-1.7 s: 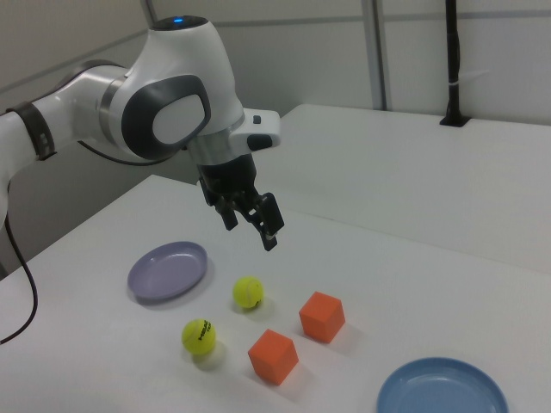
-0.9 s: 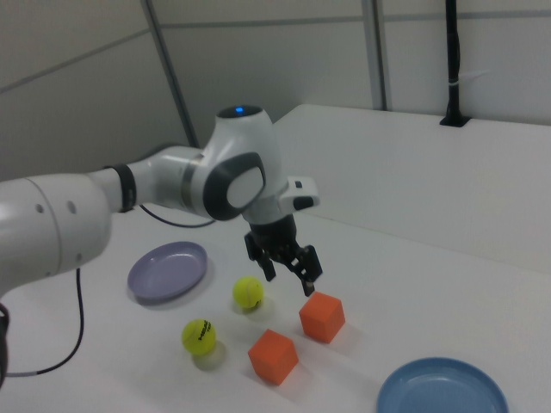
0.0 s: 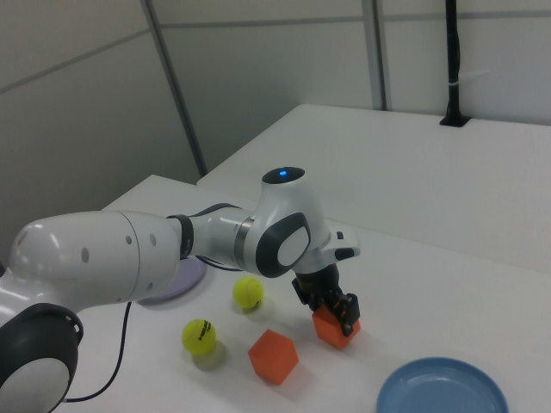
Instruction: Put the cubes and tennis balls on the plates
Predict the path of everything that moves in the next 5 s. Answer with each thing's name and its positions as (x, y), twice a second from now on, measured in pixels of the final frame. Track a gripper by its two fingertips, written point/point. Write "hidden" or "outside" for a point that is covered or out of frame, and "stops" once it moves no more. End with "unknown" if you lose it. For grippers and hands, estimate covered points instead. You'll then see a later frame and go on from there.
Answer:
orange cube: (336, 324) (379, 358) (423, 392) (443, 408) (444, 408) (444, 409) (444, 409) (444, 409) hidden hidden hidden
orange cube: (273, 356) (273, 356) (273, 356) (273, 356) (273, 356) (274, 358) (276, 359) (333, 324) (373, 334) (405, 359) (437, 384)
gripper: (348, 333)/(322, 321) (389, 329)/(365, 314) outside/(428, 393) (464, 407)/(421, 372) (352, 308)/(314, 285) (281, 342)/(247, 327) (288, 373)/(256, 358) (329, 345)/(305, 332) (430, 381)/(400, 359) (436, 401)/(407, 376) (453, 411)/(420, 382)

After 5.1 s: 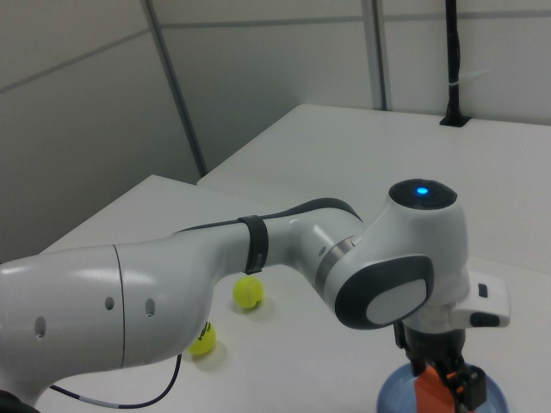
yellow tennis ball: (248, 293) (248, 293) (248, 293) (248, 293) (241, 286) (229, 274) (218, 262) (192, 266) (168, 273) stops
gripper: (459, 410)/(421, 376) (439, 355)/(395, 319) (297, 274)/(261, 257) (255, 289)/(226, 276) (267, 296)/(239, 286) (263, 294)/(245, 290) (241, 267)/(223, 264) (172, 257)/(154, 256) (175, 265)/(153, 265) (178, 246)/(153, 243) (209, 308)/(181, 299)

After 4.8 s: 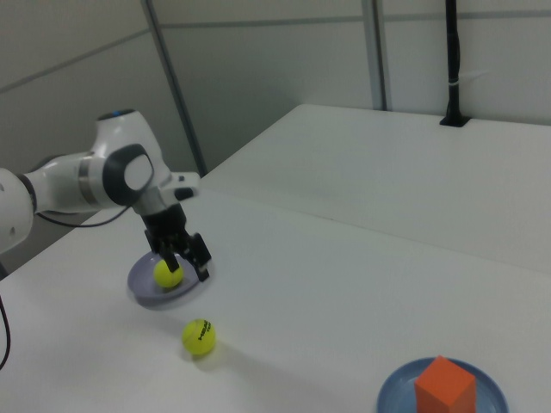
yellow tennis ball: (168, 273) (168, 273) (168, 273) (168, 273) (168, 273) (168, 273) (165, 273) (161, 274) (155, 278) (150, 282) (150, 282)
yellow tennis ball with black logo: (199, 336) (200, 337) (202, 337) (202, 330) (199, 294) (195, 258) stops
gripper: (204, 280)/(176, 272) (207, 332)/(178, 323) (211, 347)/(181, 340) (217, 341)/(187, 337) (217, 336)/(195, 335) (212, 264)/(190, 263) (194, 255)/(173, 254) (199, 256)/(175, 255) (188, 227)/(160, 222) (185, 223)/(159, 215) (204, 228)/(173, 212)

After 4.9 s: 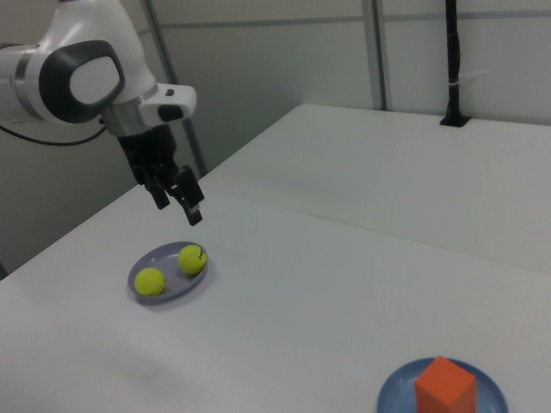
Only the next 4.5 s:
gripper: (197, 222)/(167, 208) (217, 236)/(187, 218) (220, 242)/(190, 225) (223, 237)/(193, 219) (233, 240)/(202, 221) stops

